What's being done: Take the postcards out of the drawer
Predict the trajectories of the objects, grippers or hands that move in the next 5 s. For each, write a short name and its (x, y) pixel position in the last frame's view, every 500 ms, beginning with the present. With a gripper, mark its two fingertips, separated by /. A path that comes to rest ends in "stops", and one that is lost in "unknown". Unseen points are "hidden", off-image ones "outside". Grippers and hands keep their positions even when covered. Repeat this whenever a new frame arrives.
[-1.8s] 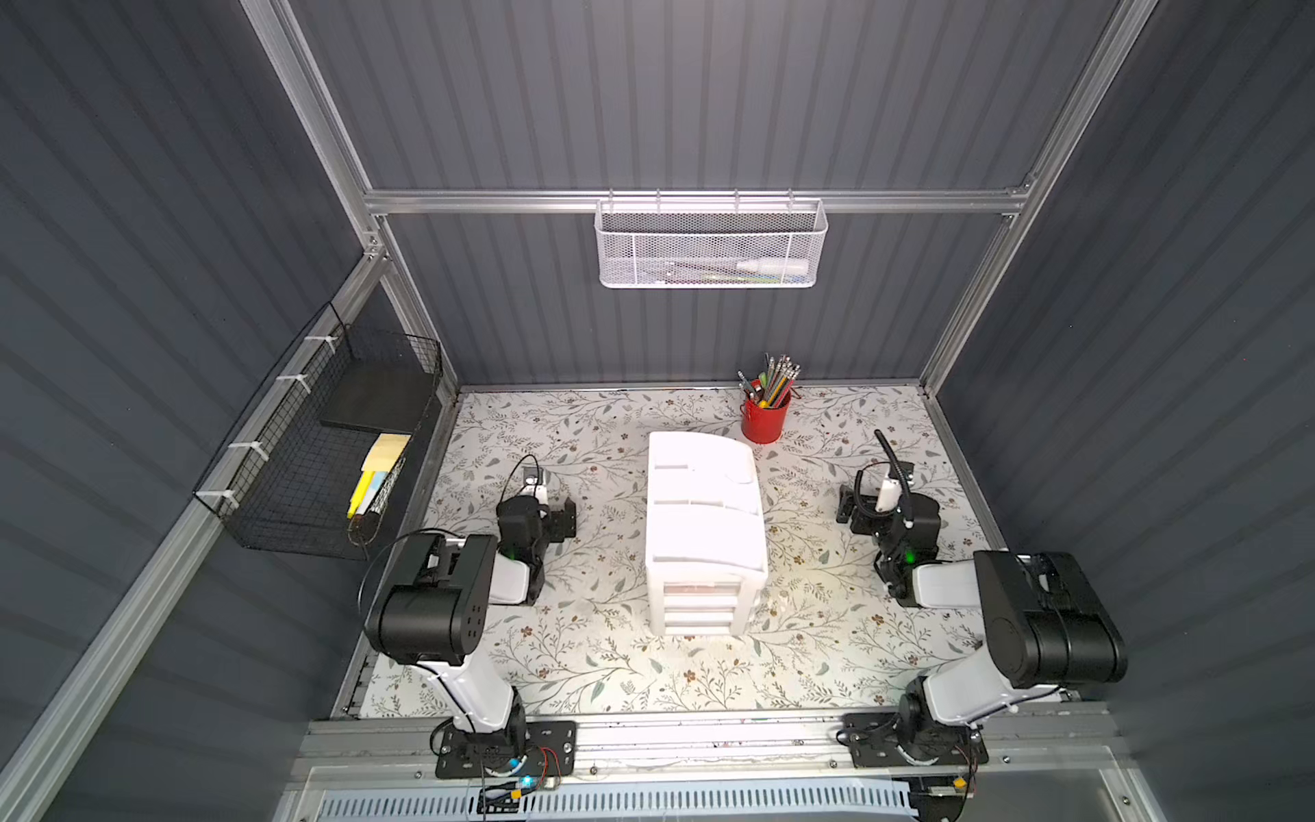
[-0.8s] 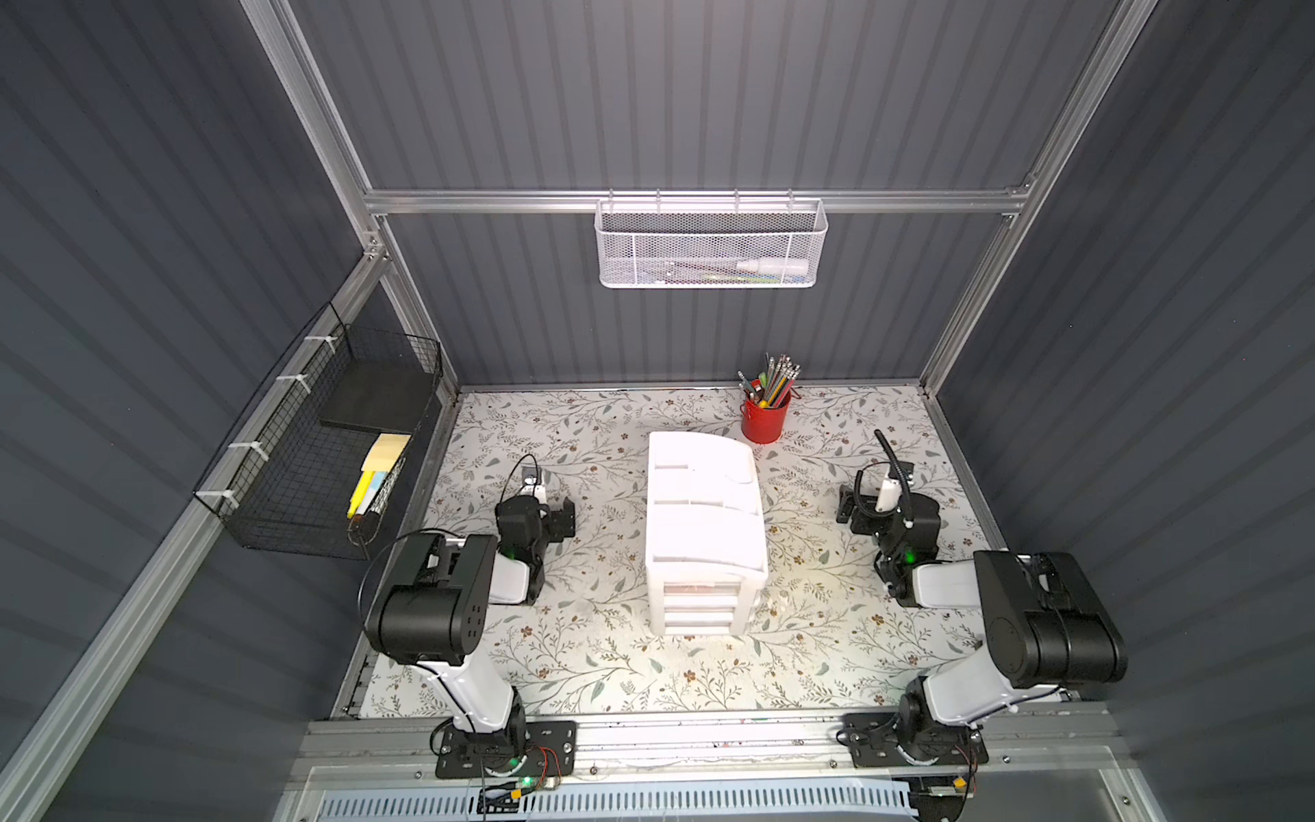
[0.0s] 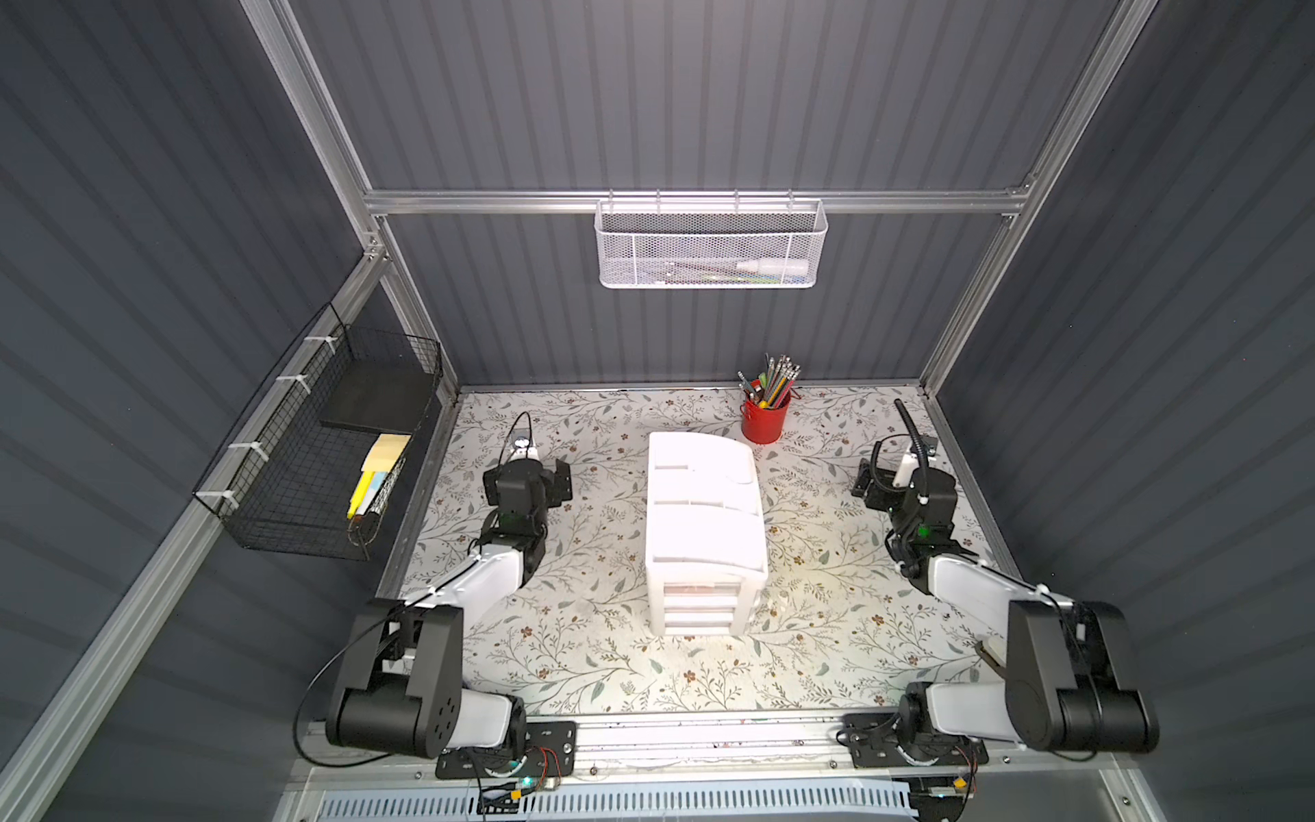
white drawer organizer: (705, 532) (705, 532) (705, 532) (705, 532) (705, 532) (704, 532) (702, 532) (698, 530) (671, 502) (646, 475) (641, 469)
clear plastic drawer: (705, 526) (705, 526) (705, 526) (705, 526) (705, 526) (704, 526) (702, 526) (698, 524) (671, 494) (646, 465) (641, 458)
robot's left gripper: (501, 466)/(553, 460) (499, 426)/(551, 411) (543, 456)/(588, 440) (599, 494)/(643, 486) (621, 496)/(655, 492) (639, 482)/(659, 480) (647, 487)/(657, 486) (648, 484)/(653, 484) (617, 450)/(623, 450) (602, 421)/(607, 421) (599, 418)/(604, 418)
robot's right gripper: (864, 461)/(915, 472) (862, 448)/(904, 462) (829, 465)/(865, 478) (825, 467)/(861, 479) (829, 466)/(866, 478) (829, 467)/(866, 479) (829, 467)/(866, 479) (828, 467)/(864, 480) (797, 459)/(822, 474) (731, 463)/(745, 476) (703, 453)/(712, 467)

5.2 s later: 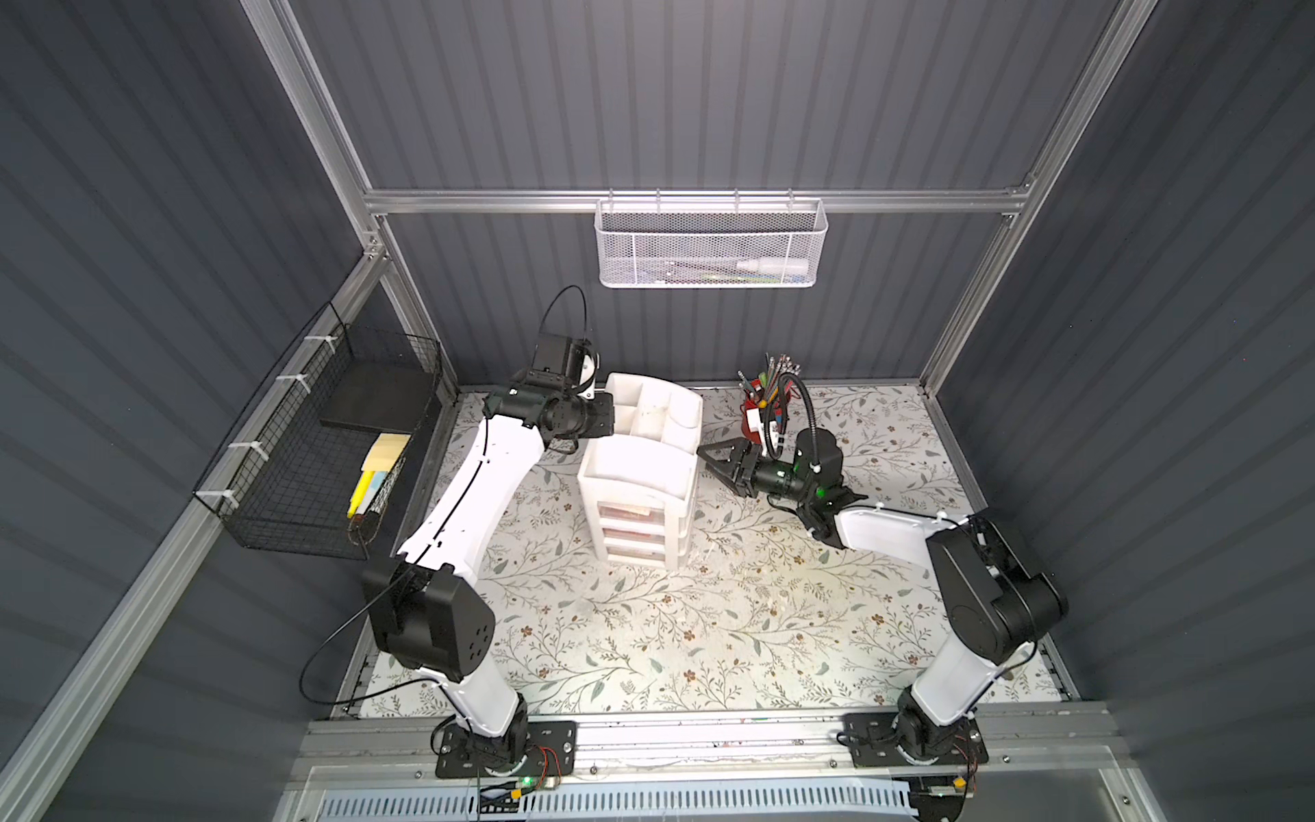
robot's left gripper: (600, 418)/(605, 418) (599, 416)/(604, 415) (599, 415)/(604, 415) (597, 415)/(601, 415) (595, 416)/(600, 416) (590, 417)/(595, 417) (584, 423)/(589, 422) stops
robot's right gripper: (697, 451)/(705, 465) (687, 450)/(691, 465) (682, 450)/(684, 467) (684, 445)/(683, 463) (704, 443)/(702, 460) (725, 444)/(722, 460) (729, 456)/(726, 469) (724, 463)/(725, 474) (714, 469)/(719, 481) stops

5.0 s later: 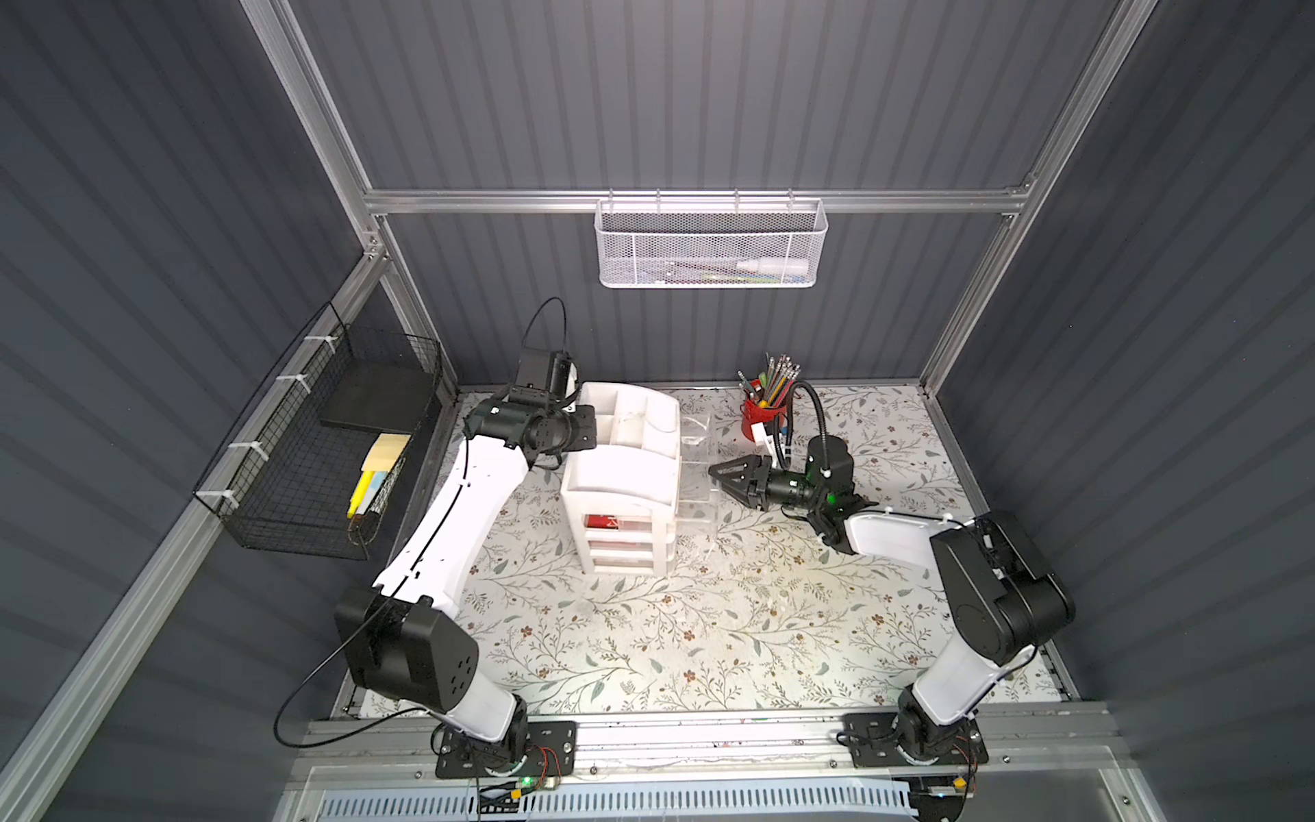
white drawer organizer: (623, 477) (623, 477) (620, 479) (616, 479) (614, 483) (611, 489) (608, 495) stops
robot's left gripper: (576, 429)/(581, 428) (575, 429)/(580, 429) (573, 431)/(577, 431) (570, 432)/(575, 432) (566, 437)/(571, 437) (557, 447)/(562, 446) stops
robot's right gripper: (709, 472)/(713, 480) (718, 476)/(722, 484) (728, 475)/(732, 483) (730, 469)/(736, 480) (740, 454)/(754, 465) (717, 445)/(742, 450) (687, 469)/(716, 471) (671, 480)/(702, 481) (667, 486)/(697, 488) (662, 491)/(690, 493) (654, 492)/(679, 496)

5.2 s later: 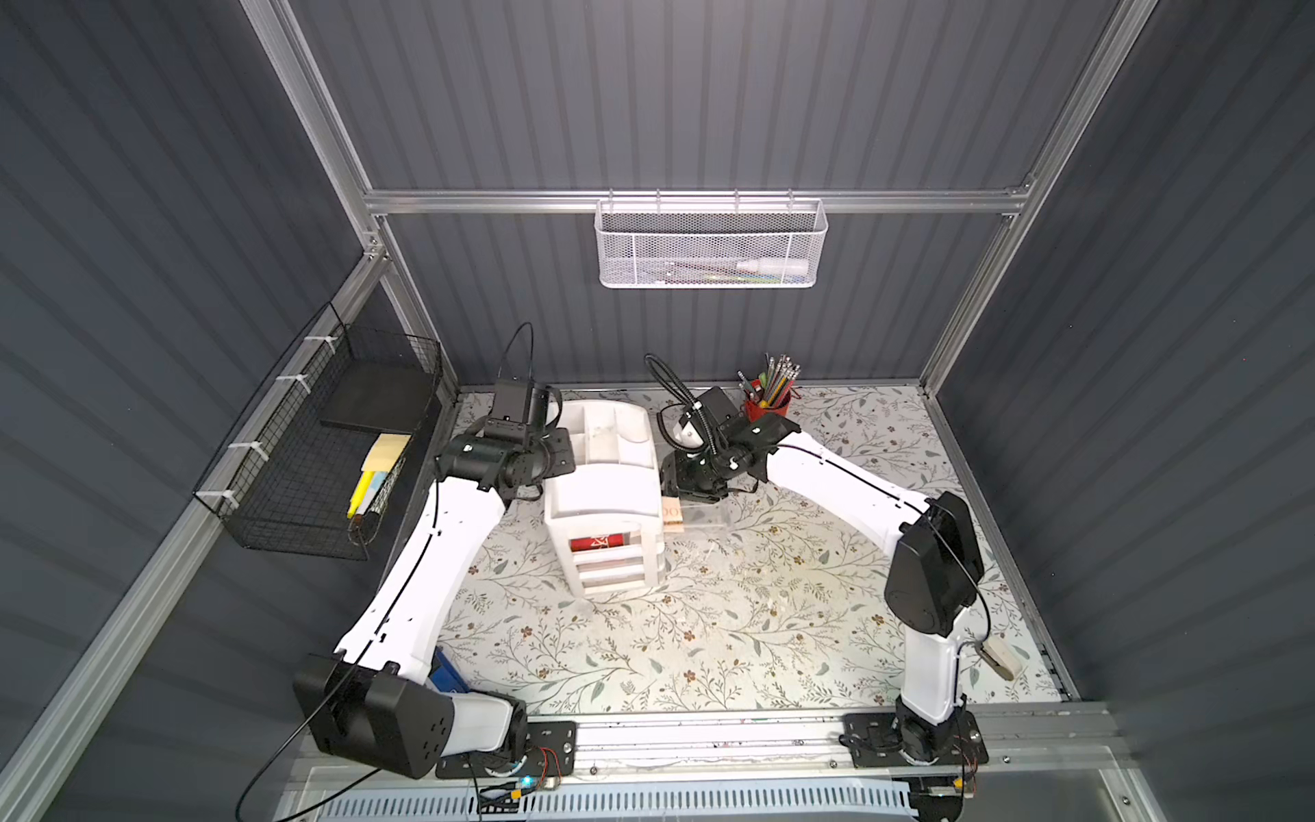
cream postcard with red print: (660, 497) (657, 497) (654, 493) (657, 493) (655, 490) (656, 484) (665, 474) (687, 461) (727, 449) (791, 449) (817, 473)
robot's right gripper: (653, 492)/(677, 496) (651, 491)/(674, 496) (650, 490)/(669, 494) (653, 487)/(673, 492) (652, 488)/(660, 491) (658, 480)/(660, 481) (670, 466)/(672, 467) (690, 453)/(691, 453) (737, 439)/(738, 439) (804, 441)/(805, 442) (825, 471)/(826, 472)

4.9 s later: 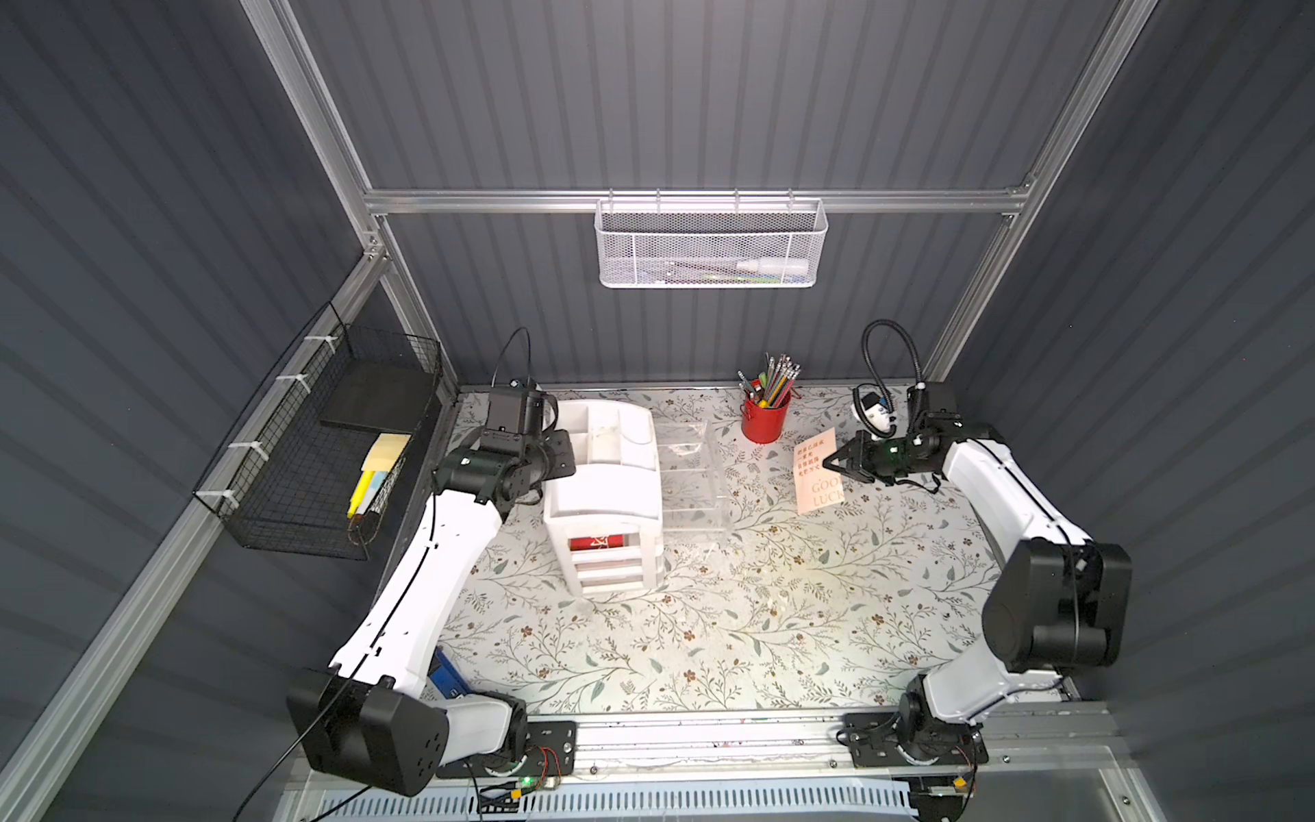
cream postcard with red print: (818, 471) (816, 483) (814, 495) stops
robot's right gripper: (824, 465)/(825, 465) (821, 475)/(822, 476) (817, 487)/(820, 489) (818, 490)/(824, 494) (822, 490)/(830, 495) (828, 489)/(836, 494) (833, 486)/(842, 491) (840, 466)/(847, 470) (792, 463)/(794, 464) (752, 476)/(754, 476) (723, 481)/(724, 482)

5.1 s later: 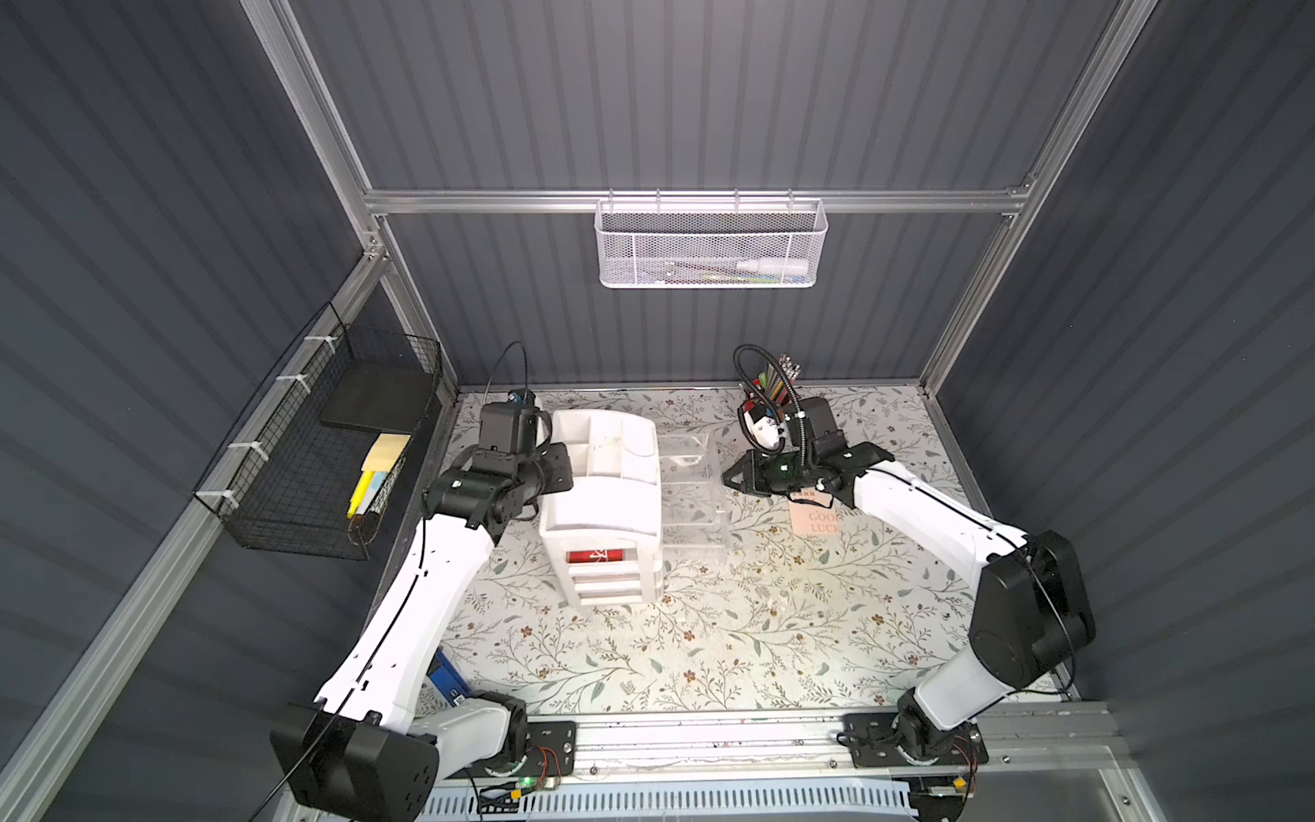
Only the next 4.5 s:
clear plastic drawer: (651, 491) (627, 493) (609, 493) stops
robot's right gripper: (721, 480)/(722, 480) (698, 484)/(699, 484) (680, 489)/(682, 489) (666, 496)/(668, 496) (660, 497)/(662, 497) (661, 496)/(666, 496) (679, 507)/(687, 509) (671, 506)/(683, 513) (664, 501)/(677, 512) (659, 498)/(671, 511)

